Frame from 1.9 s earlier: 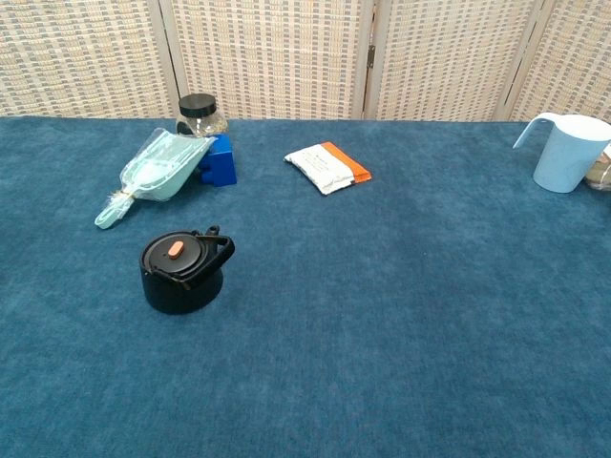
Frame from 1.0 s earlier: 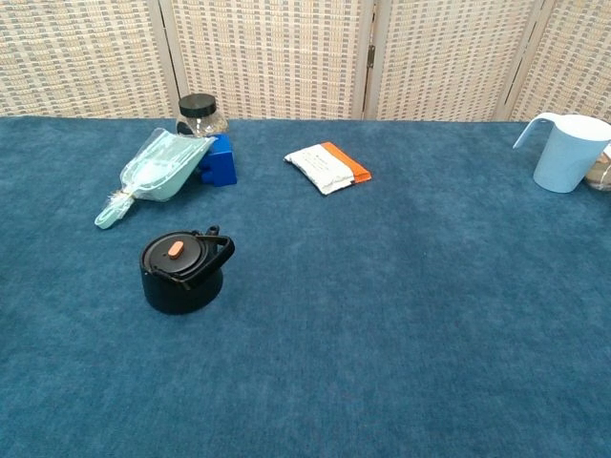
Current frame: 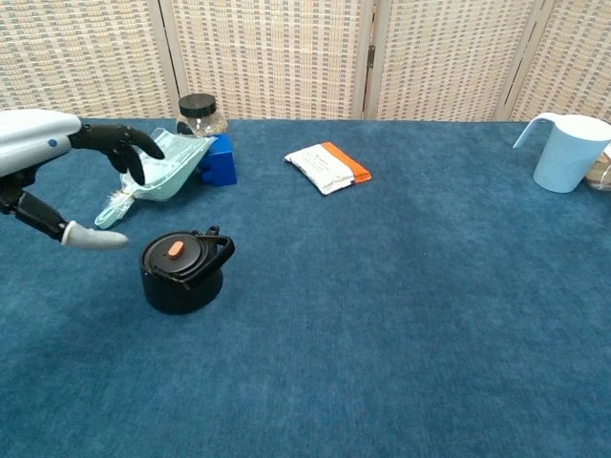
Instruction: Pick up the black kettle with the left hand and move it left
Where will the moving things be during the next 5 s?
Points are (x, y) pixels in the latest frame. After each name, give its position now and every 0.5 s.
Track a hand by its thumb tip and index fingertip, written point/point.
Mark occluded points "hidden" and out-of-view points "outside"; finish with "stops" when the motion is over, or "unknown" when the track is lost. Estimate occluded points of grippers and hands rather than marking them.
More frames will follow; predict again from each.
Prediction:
black kettle: (184, 270) (184, 270) (184, 270) (184, 270) (168, 251) (160, 247) (160, 247) (160, 247) (160, 244) (154, 236) (151, 231)
left robot hand: (127, 240)/(162, 157) (167, 270)/(224, 184) (200, 282)/(251, 200) (215, 281)/(260, 203) (173, 267)/(218, 207) (110, 269)/(162, 198) (113, 272)/(166, 199) (150, 262)/(200, 190) (148, 262)/(193, 193) (129, 250)/(169, 184) (104, 247)/(143, 187)

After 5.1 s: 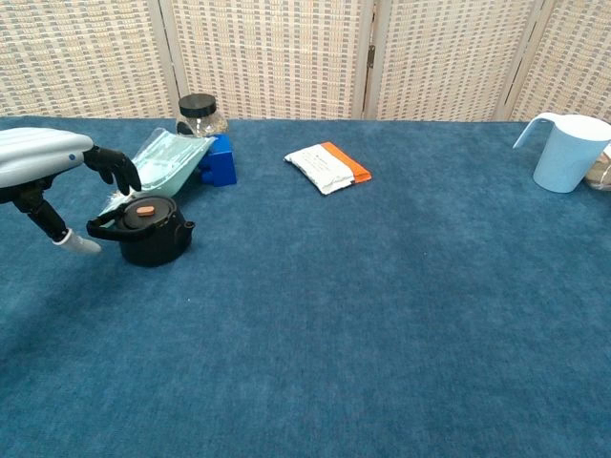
black kettle: (151, 231) (151, 231) (151, 231) (151, 232) (151, 233) (152, 235) (150, 238) (148, 240) (136, 243) (83, 247) (56, 226)
left robot hand: (99, 249)/(139, 190) (114, 267)/(150, 212) (103, 278)/(134, 228) (104, 284)/(129, 235) (103, 294)/(124, 246) (104, 303)/(122, 260) (106, 312)/(116, 275) (149, 294)/(100, 271) (154, 242)/(92, 235) (115, 204)/(63, 200) (77, 161)/(33, 170)

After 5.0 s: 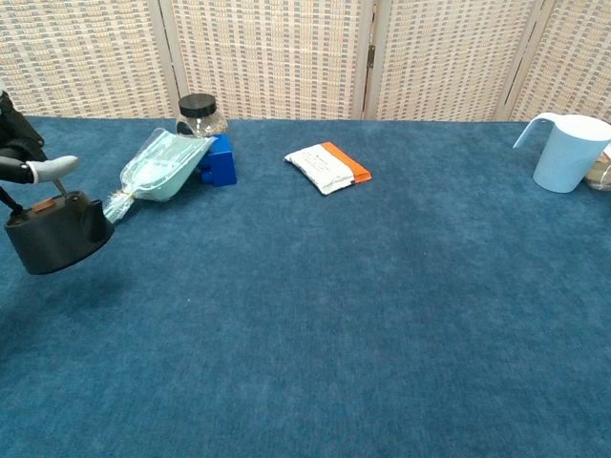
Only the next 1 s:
black kettle: (56, 226) (50, 218) (48, 216)
left robot hand: (77, 161)/(33, 170) (75, 172)/(46, 174) (76, 178)/(53, 177)

